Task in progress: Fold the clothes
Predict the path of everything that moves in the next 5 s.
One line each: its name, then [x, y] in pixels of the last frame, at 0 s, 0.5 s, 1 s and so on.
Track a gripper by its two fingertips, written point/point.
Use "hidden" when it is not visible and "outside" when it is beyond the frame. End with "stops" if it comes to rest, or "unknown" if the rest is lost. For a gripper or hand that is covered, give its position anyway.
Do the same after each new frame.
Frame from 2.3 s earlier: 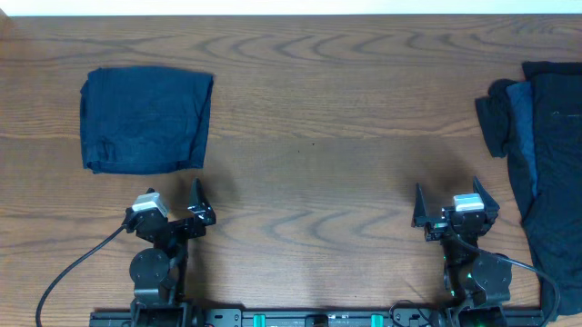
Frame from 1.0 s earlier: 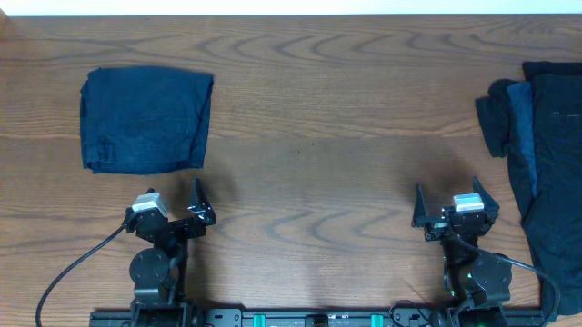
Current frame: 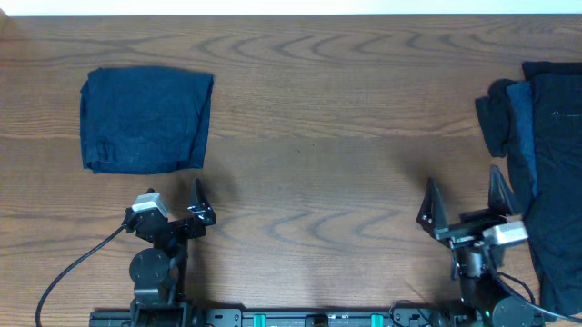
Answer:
dark navy shorts: [558, 182] [558, 182] [558, 182] [558, 182] [558, 182] [558, 182] [558, 182] [558, 182] [558, 182] [526, 166] [486, 145]
robot's right gripper: [434, 179]/[491, 166] [462, 175]/[524, 156] [456, 57]/[526, 46] outside [550, 60]/outside [538, 97]/[567, 101] [538, 107]/[567, 111] [535, 104]/[563, 108] [549, 107]/[550, 107] [558, 82]/[558, 82] [400, 77]/[400, 77]

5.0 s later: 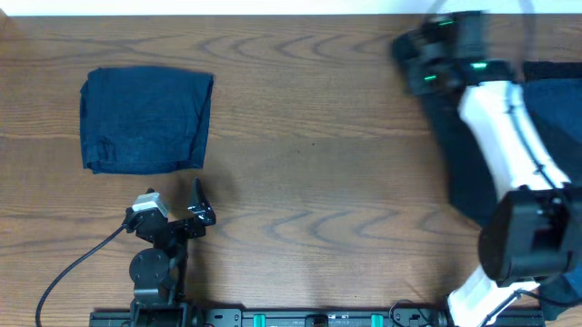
dark navy shorts: [486, 145] [375, 154] [372, 156] [369, 158] [369, 158] [369, 156] [365, 149] stops
robot's right gripper: [400, 77]/[400, 77] [271, 167]/[277, 163] [278, 151]/[301, 137] [370, 138]/[370, 138] [372, 155]/[372, 155] [366, 153]/[366, 153] [356, 128]/[356, 128] [377, 110]/[382, 109] [445, 86]/[463, 87] [469, 81]/[498, 83] [449, 98]/[471, 97]

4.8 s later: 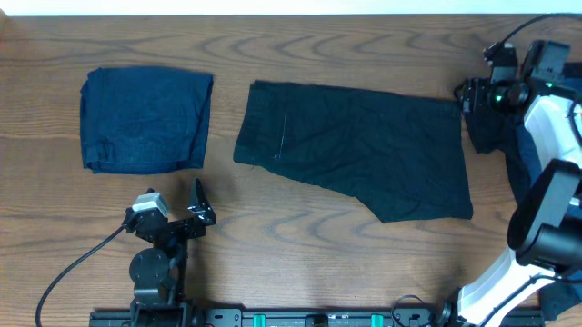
robot's right gripper: [456, 92]/[481, 92] [443, 105]/[459, 104] [439, 104]/[450, 104] [445, 106]/[458, 106] [451, 97]/[468, 96] [446, 102]/[459, 102] [447, 103]/[451, 103] [440, 109]/[444, 109] [440, 109]/[441, 109] [442, 103]/[442, 103] [431, 109]/[443, 107]

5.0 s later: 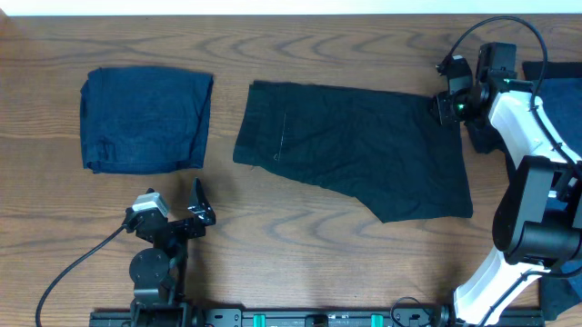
robot's right gripper: [431, 109]/[443, 107] [426, 111]/[445, 107] [414, 116]/[433, 108] [411, 118]/[430, 108] [412, 118]/[432, 107] [404, 120]/[425, 107] [406, 108]/[434, 94] [435, 104]/[457, 100] [429, 104]/[450, 100] [436, 100]/[458, 97] [439, 101]/[453, 99]

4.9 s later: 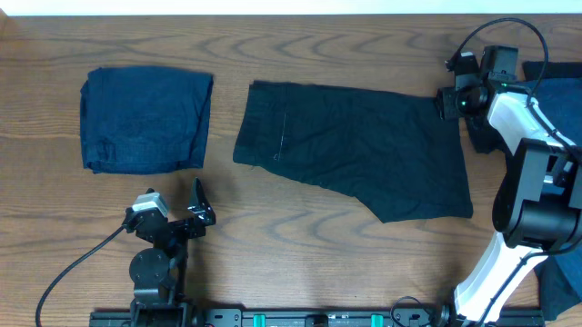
robot's left gripper: [153, 190]/[196, 180] [153, 190]/[196, 180] [153, 190]/[196, 180] [153, 190]/[196, 180] [153, 190]/[196, 180] [153, 190]/[196, 180] [153, 190]/[196, 180] [166, 186]/[208, 181] [154, 134]/[206, 134] [185, 90]/[227, 84] [233, 72]/[242, 71]
robot's right gripper: [437, 101]/[455, 99] [445, 101]/[445, 101] [436, 106]/[450, 104] [442, 106]/[442, 106] [424, 119]/[424, 119] [418, 137]/[418, 137] [407, 148]/[407, 148] stops

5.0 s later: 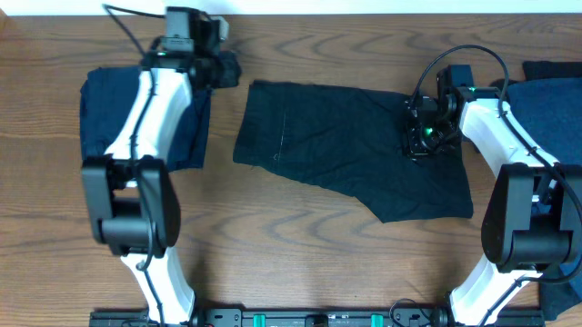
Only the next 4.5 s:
robot's left gripper: [233, 72]/[242, 71] [244, 82]/[259, 81] [238, 82]/[254, 81] [247, 84]/[262, 84] [246, 89]/[259, 89] [247, 91]/[257, 91] [252, 91]/[252, 91] [250, 88]/[250, 88] [240, 116]/[240, 115] [244, 160]/[245, 159]
robot's right gripper: [406, 152]/[406, 152] [406, 151]/[406, 151] [406, 151]/[406, 151] [406, 151]/[406, 151] [406, 151]/[406, 151] [406, 151]/[406, 151] [406, 151]/[406, 151] [406, 151]/[406, 151] [405, 159]/[405, 159] [421, 171]/[421, 171]

